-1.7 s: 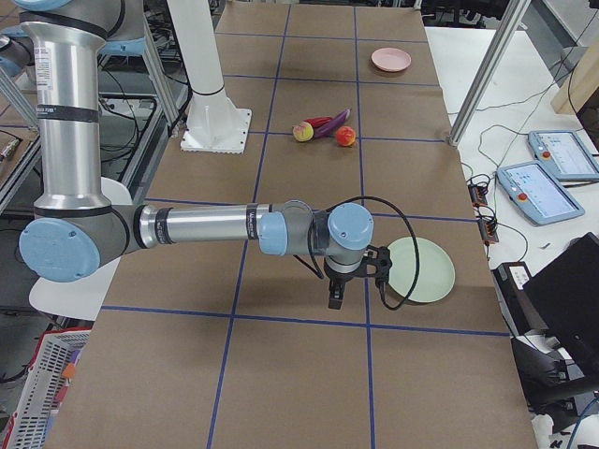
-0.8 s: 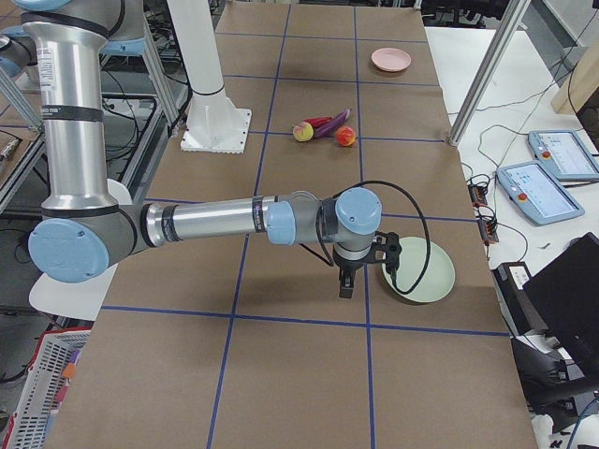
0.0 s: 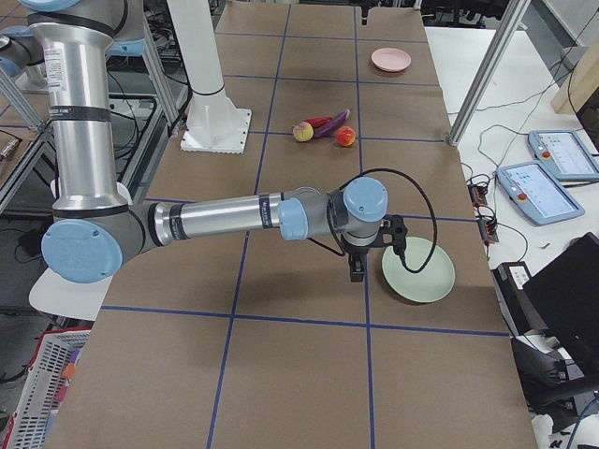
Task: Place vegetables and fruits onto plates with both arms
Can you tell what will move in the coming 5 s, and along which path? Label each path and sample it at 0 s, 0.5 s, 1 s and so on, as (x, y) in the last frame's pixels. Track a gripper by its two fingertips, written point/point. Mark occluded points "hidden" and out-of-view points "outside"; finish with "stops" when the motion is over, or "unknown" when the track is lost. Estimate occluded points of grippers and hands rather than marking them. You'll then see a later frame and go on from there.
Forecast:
red chili pepper: (317, 122) (317, 122) (317, 122) (317, 122) (317, 122) (317, 122) (317, 122) (317, 122) (323, 113) (330, 103) (345, 87)
robot's left gripper: (364, 19)/(363, 27) (355, 57)/(356, 66) (338, 82)/(342, 92) (327, 103)/(332, 114) (321, 116)/(325, 126) (320, 114)/(323, 123) (317, 115)/(320, 124) (313, 119)/(316, 127) (312, 123)/(313, 127) (322, 111)/(324, 114) (336, 89)/(338, 93)
robot's right gripper: (353, 243)/(355, 274) (352, 238)/(354, 269) (360, 217)/(362, 247) (373, 170)/(373, 196) (376, 157)/(376, 183) (376, 157)/(376, 182) (376, 157)/(376, 182) (376, 157)/(376, 182) (376, 157)/(375, 183) (376, 152)/(376, 177) (375, 134)/(373, 156)

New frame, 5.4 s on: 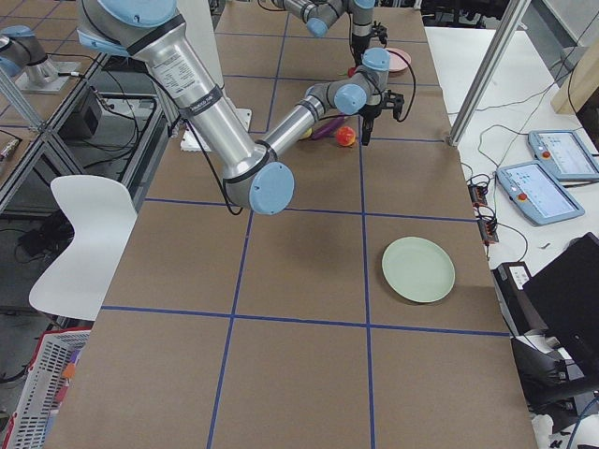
red chili pepper: (362, 71) (384, 60) (394, 56) (397, 55) (400, 54) (400, 55) (400, 55) hidden hidden hidden (400, 55)
red pomegranate: (345, 137) (345, 137) (345, 137) (345, 137) (345, 137) (349, 131) (352, 124) (366, 128) (388, 138) (409, 154) (428, 188)
robot's left gripper: (356, 73)/(357, 77) (380, 61)/(381, 65) (397, 47)/(397, 52) (398, 49)/(399, 54) (396, 53)/(396, 59) (398, 45)/(397, 59) (402, 44)/(401, 58) (397, 51)/(398, 64) (371, 70)/(378, 83) (345, 95)/(356, 107) (331, 111)/(342, 123)
robot's right gripper: (368, 127)/(365, 145) (362, 119)/(359, 135) (357, 121)/(354, 136) (354, 123)/(350, 138) (350, 126)/(346, 140) (348, 128)/(344, 142) (350, 123)/(347, 135) (367, 103)/(363, 116) (387, 112)/(386, 126) (408, 143)/(412, 158) (425, 176)/(433, 192)

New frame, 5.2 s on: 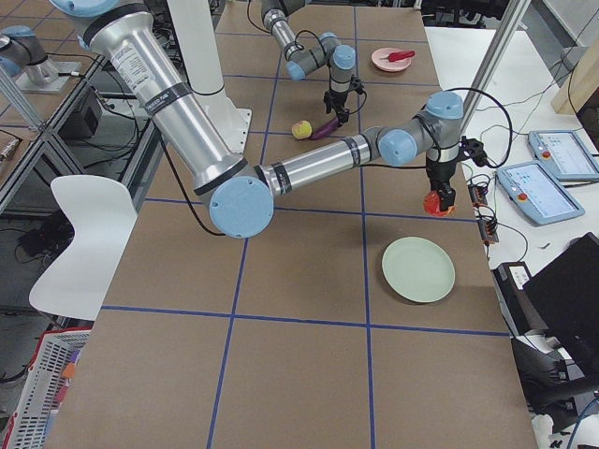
purple eggplant: (328, 127) (328, 126) (335, 117) (360, 92) (379, 69) (394, 47) (396, 50) (395, 53) (394, 55) (396, 58) (397, 61)
red pomegranate: (437, 203) (444, 217) (447, 230) (440, 242) (430, 247) (416, 247) stops
robot's left gripper: (328, 114)/(339, 127) (328, 121)/(335, 129) (336, 117)/(341, 121) (362, 90)/(367, 94) (387, 58)/(392, 63) (398, 43)/(402, 48) (400, 48)/(402, 53) (396, 49)/(398, 55) (395, 52)/(396, 59) (397, 46)/(399, 61) (400, 39)/(404, 52)
robot's right gripper: (434, 192)/(443, 208) (444, 210)/(454, 227) (446, 219)/(456, 236) (440, 233)/(449, 250) (425, 240)/(435, 256) (413, 238)/(422, 253) (407, 218)/(416, 238) (408, 182)/(415, 203) (401, 154)/(403, 176) (374, 130)/(373, 150) (345, 112)/(341, 130)

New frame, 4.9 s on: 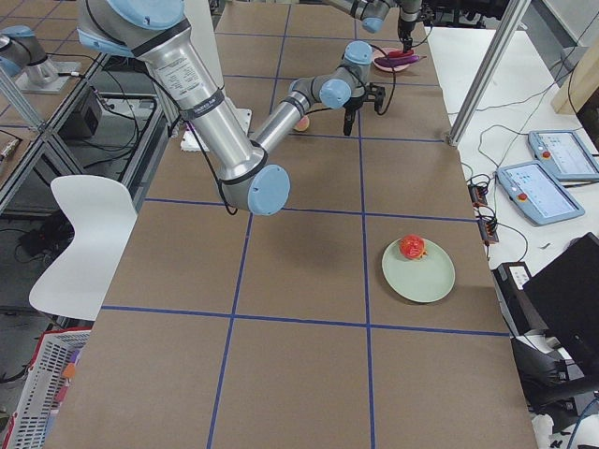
yellow-pink peach: (299, 122) (299, 122) (299, 122) (299, 122) (299, 122) (299, 122) (299, 123) (304, 119) (308, 115) (332, 131) (370, 162)
robot's left gripper: (399, 40)/(403, 54) (401, 38)/(405, 51) (401, 39)/(405, 51) (401, 38)/(405, 51) (401, 38)/(405, 50) (402, 35)/(406, 48) (402, 34)/(407, 47) (402, 34)/(407, 47) (402, 34)/(407, 47) (400, 33)/(404, 45) (388, 18)/(386, 28)
robot's right gripper: (350, 116)/(347, 135) (327, 102)/(323, 119) (311, 100)/(307, 116) (306, 104)/(302, 119) (303, 108)/(299, 122) (300, 112)/(296, 126) (300, 115)/(296, 129) (300, 116)/(296, 129) (302, 114)/(299, 125) (334, 99)/(330, 113) (376, 121)/(375, 136)

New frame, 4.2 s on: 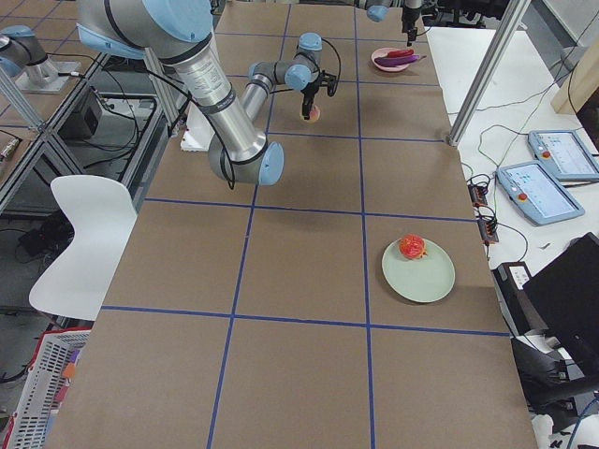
yellow-pink peach: (310, 113) (348, 144) (387, 175) (425, 206) (434, 248) (429, 265) (418, 268) stops
robot's left gripper: (403, 34)/(407, 47) (394, 29)/(395, 40) (387, 9)/(385, 19) outside/(378, 6) outside/(370, 8) outside/(369, 8) outside/(370, 8) outside/(370, 7) outside/(364, 4) outside outside
robot's right gripper: (311, 107)/(308, 119) (354, 103)/(351, 117) (392, 138)/(394, 154) (421, 196)/(430, 214) (432, 244)/(444, 264) (421, 258)/(432, 277) (412, 255)/(422, 277) (421, 243)/(433, 268) (402, 238)/(412, 268) (374, 258)/(380, 290) (353, 275)/(357, 309)

